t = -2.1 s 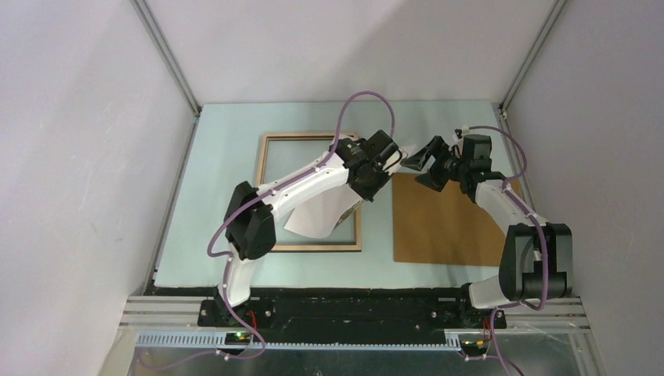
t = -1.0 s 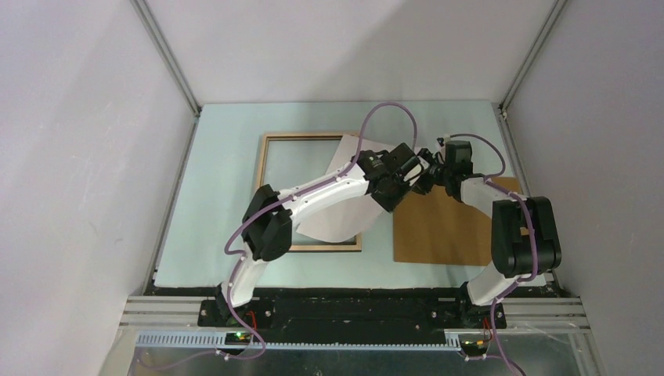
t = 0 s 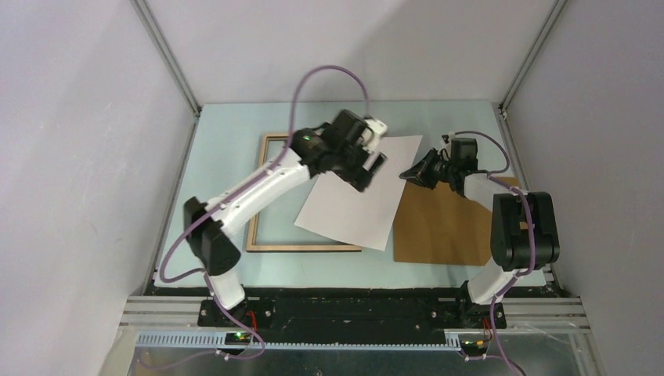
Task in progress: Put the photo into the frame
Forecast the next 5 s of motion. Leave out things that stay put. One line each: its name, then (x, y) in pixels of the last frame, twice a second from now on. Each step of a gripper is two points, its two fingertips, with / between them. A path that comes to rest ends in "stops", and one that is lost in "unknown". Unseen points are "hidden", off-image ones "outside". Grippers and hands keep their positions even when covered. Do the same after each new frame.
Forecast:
white photo sheet: (359, 188) (343, 190) (330, 190) (321, 188) (314, 188) (308, 188) stops
robot's left gripper: (346, 166)/(368, 184) (300, 157)/(325, 170) (286, 157)/(312, 170) (280, 157)/(306, 169) stops
robot's right gripper: (401, 176)/(401, 176) (383, 172)/(383, 172) (366, 170)/(366, 170) (357, 162)/(357, 162) (349, 164)/(349, 164) (345, 166)/(345, 166) (346, 167)/(346, 167) (344, 170)/(344, 170) stops

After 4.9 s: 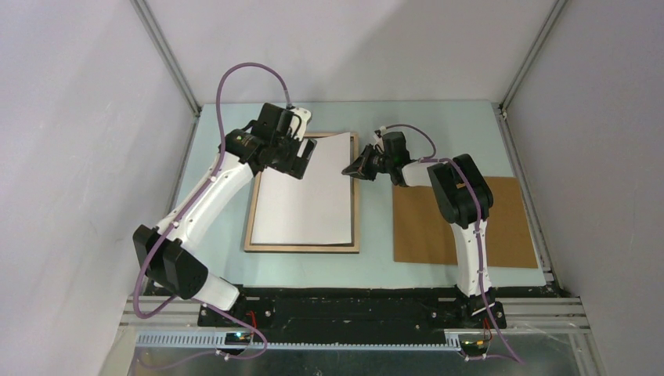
robot's left gripper: (276, 158)/(302, 169) (275, 157)/(301, 169) (275, 159)/(301, 170) (275, 159)/(301, 170) (273, 158)/(300, 169) (276, 160)/(304, 173) (306, 167)/(330, 182) (358, 186)/(377, 205) (379, 207)/(398, 223) (383, 208)/(402, 224) (384, 210)/(403, 226)
robot's right gripper: (343, 172)/(343, 172) (344, 174)/(344, 174) (344, 173)/(346, 175) (341, 169)/(348, 174) (347, 166)/(355, 171) (391, 143)/(405, 145) (441, 165)/(464, 165) (476, 224)/(501, 224) (503, 250)/(527, 254) (509, 270)/(532, 271) (514, 272)/(536, 273)

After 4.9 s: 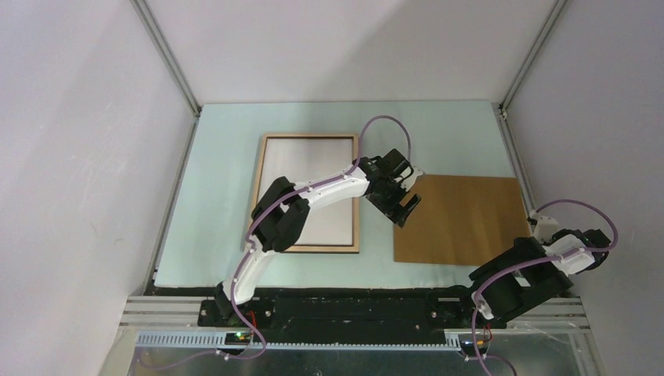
brown backing board: (461, 219) (461, 219) (453, 214) (443, 207) (431, 198) (426, 194) stops
robot's left gripper: (384, 209)/(402, 226) (386, 212)/(404, 230) (386, 213)/(403, 234) (386, 218)/(400, 241) (406, 232)/(416, 257) (424, 243)/(433, 268) (401, 200)/(416, 226) (369, 160)/(388, 176) (365, 166)/(384, 182) (369, 175)/(388, 188) (375, 187)/(394, 195)
robot's right gripper: (513, 272)/(535, 273) (519, 272)/(541, 274) (520, 257)/(541, 257) (508, 228)/(527, 226) (499, 200)/(518, 198) (492, 189)/(511, 187) (487, 189)/(507, 191) (474, 189)/(498, 194) (456, 198)/(477, 205) (457, 203)/(476, 212) (458, 205)/(476, 215)

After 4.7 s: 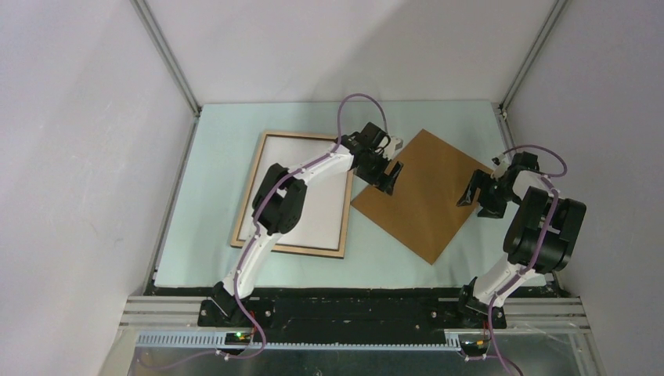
brown backing board: (424, 194) (425, 201) (426, 205) (427, 209) (429, 211) (430, 213) (424, 205) (417, 196) (413, 190) (417, 190) (426, 203)
robot's left gripper: (371, 182)/(391, 193) (373, 196)/(392, 204) (372, 225)/(391, 233) (368, 194)/(390, 197) (380, 194)/(401, 194) (380, 202)/(401, 201) (373, 202)/(394, 201) (371, 201)/(391, 201) (372, 199)/(391, 200) (373, 200)/(392, 201) (373, 190)/(393, 192)
robot's right gripper: (458, 204)/(477, 214) (458, 203)/(476, 213) (459, 199)/(477, 208) (465, 198)/(484, 205) (464, 198)/(483, 205) (460, 195)/(476, 201) (462, 175)/(472, 180) (453, 161)/(458, 165) (442, 153)/(445, 156) (427, 138)/(430, 140) (443, 147)/(454, 151)

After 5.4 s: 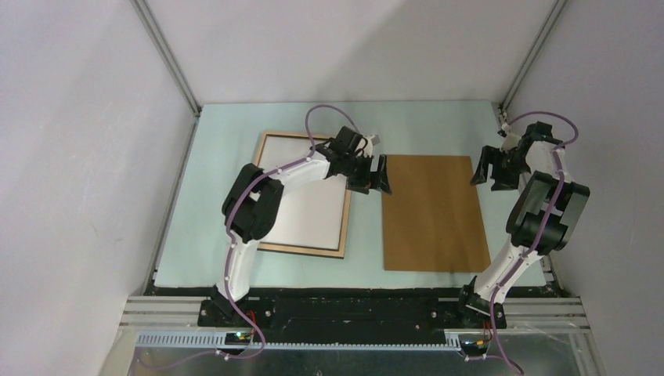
brown backing board: (434, 213) (434, 213) (434, 213) (433, 213) (430, 205) (427, 197) (423, 196) (422, 189) (420, 181) (412, 186) (411, 188)
robot's left gripper: (370, 193)/(391, 193) (375, 202)/(396, 203) (381, 205)/(402, 206) (381, 205)/(402, 206) (376, 207)/(397, 207) (377, 208)/(397, 209) (378, 207)/(398, 209) (377, 206)/(397, 207) (368, 173)/(388, 171) (379, 133)/(396, 123) (376, 136)/(392, 119)
robot's right gripper: (472, 183)/(491, 188) (477, 195)/(495, 200) (468, 193)/(483, 197) (462, 194)/(476, 197) (463, 175)/(471, 178) (452, 163)/(454, 166) (450, 167)/(451, 169) (444, 156)/(446, 156) (421, 148)/(421, 148) (412, 147)/(412, 147) (407, 147)/(408, 147)

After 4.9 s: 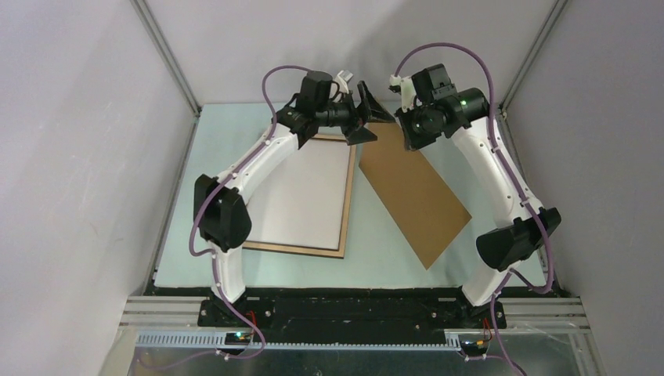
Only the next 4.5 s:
brown backing board: (411, 188) (409, 188) (404, 192) (397, 197) (388, 200) (381, 202) (383, 207) (385, 211) (388, 214) (391, 219)
robot's left gripper: (377, 136)/(393, 120) (376, 136)/(392, 117) (376, 144)/(392, 125) (372, 152)/(388, 134) (361, 158)/(371, 148) (344, 162)/(346, 159) (342, 174)/(344, 173) (342, 181)/(346, 179) (344, 183)/(351, 179) (345, 195)/(355, 189)
robot's right gripper: (408, 147)/(408, 147) (397, 152)/(404, 148) (388, 155)/(398, 149) (382, 161)/(391, 155) (399, 152)/(408, 148) (411, 153)/(421, 150) (410, 166)/(417, 166) (423, 185)/(431, 187) (425, 196)/(433, 199) (424, 197)/(431, 200)

